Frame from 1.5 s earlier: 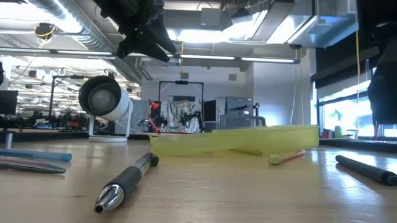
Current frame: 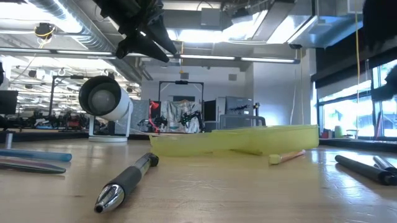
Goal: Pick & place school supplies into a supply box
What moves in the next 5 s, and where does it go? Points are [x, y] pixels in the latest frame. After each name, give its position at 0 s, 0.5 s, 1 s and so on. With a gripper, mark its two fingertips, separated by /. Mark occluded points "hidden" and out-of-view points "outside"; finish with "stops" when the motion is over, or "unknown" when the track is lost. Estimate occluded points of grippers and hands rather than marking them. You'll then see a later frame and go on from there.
thin black pen: [386, 93] [334, 86] [282, 79] [269, 105] [264, 125] [264, 125] hidden hidden hidden hidden hidden
robot's left gripper: [169, 61]/[175, 54] [169, 60]/[175, 54] [169, 59]/[174, 52] [168, 57]/[171, 49] [168, 57]/[171, 49] [168, 57]/[171, 49] [168, 57]/[171, 49] [170, 55]/[170, 48] [170, 54]/[170, 47] [169, 49]/[165, 43] [170, 52]/[165, 41]
robot's right gripper: outside [396, 73]/[392, 78] [293, 90]/[294, 93] [291, 116]/[292, 117] [292, 135]/[293, 136] [292, 135]/[293, 136] [291, 135]/[293, 137] [268, 97]/[270, 102] [283, 42]/[278, 50] [297, 56]/[292, 65] [293, 53]/[288, 62]

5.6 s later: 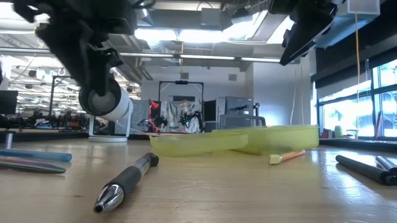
blue pen: [32, 155] [32, 155] [32, 155] [32, 155] [32, 155] [32, 155] [32, 154] [35, 151] [147, 40] [194, 9] hidden
purple-handled scissors: [19, 164] [19, 164] [19, 164] [20, 164] [23, 163] [26, 162] stops
robot's left gripper: [102, 95]/[85, 86] [63, 123]/[32, 118] [39, 142]/[4, 139] [22, 153]/outside [0, 154]/outside outside outside outside [136, 54]/[136, 53] outside outside
robot's right gripper: [286, 56]/[282, 64] [279, 56]/[276, 63] [280, 56]/[277, 63] [280, 56]/[277, 63] [280, 56]/[277, 64] [280, 56]/[277, 63] [281, 57]/[278, 64] [282, 57]/[278, 64] [249, 10]/[244, 21] outside outside

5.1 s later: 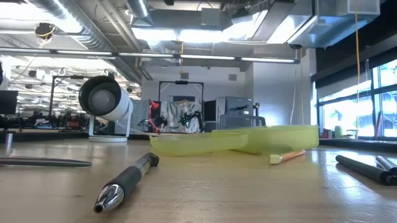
blue pen: hidden hidden hidden hidden hidden [237, 55] [258, 101] hidden hidden hidden hidden
robot's left gripper: outside outside outside outside outside [184, 26]/[183, 19] [111, 70]/[107, 62] [42, 82]/[35, 74] [31, 82]/[25, 72] [26, 81]/[15, 58] outside
robot's right gripper: outside outside outside outside outside [239, 67]/[240, 68] [250, 125]/[251, 126] [255, 140]/[257, 141] [255, 140]/[257, 141] [259, 141]/[262, 142] [260, 141]/[263, 142]

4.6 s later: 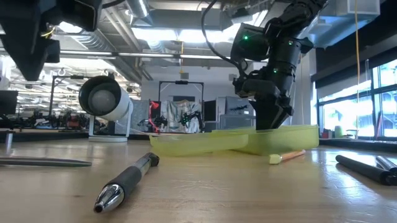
purple-handled scissors: [28, 162] [28, 162] [27, 162] [27, 160] [28, 140] [98, 82] [180, 25] hidden hidden hidden hidden
robot's left gripper: [31, 78]/[23, 54] outside outside outside outside [63, 97]/[63, 93] [191, 24]/[190, 17] outside outside outside outside
robot's right gripper: [259, 141]/[262, 142] [260, 141]/[263, 142] [260, 141]/[263, 142] [261, 142]/[264, 142] [257, 117]/[260, 120] [249, 61]/[249, 66] [252, 25]/[247, 33] outside outside outside outside

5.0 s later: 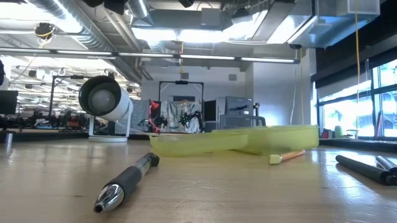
purple-handled scissors: hidden hidden hidden hidden hidden hidden hidden [269, 21] [276, 65] [278, 89] [275, 102]
robot's left gripper: outside outside outside outside outside outside outside [188, 38]/[188, 30] [166, 55]/[169, 50] stops
robot's right gripper: outside outside outside outside outside outside outside [239, 3]/[237, 8] [248, 56]/[247, 60] [253, 89]/[253, 92] [243, 94]/[244, 98]

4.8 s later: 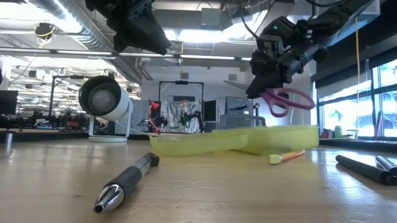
purple-handled scissors: [275, 97] [274, 109] [272, 121] [274, 126] [275, 127] [276, 140] stops
robot's right gripper: [246, 93]/[247, 97] [241, 102]/[242, 105] [243, 121]/[244, 125] [244, 135]/[245, 138] [243, 137]/[245, 139] [242, 135]/[246, 141] [237, 112]/[240, 118] [251, 48]/[247, 56] [326, 53]/[313, 58] outside/[381, 82] outside

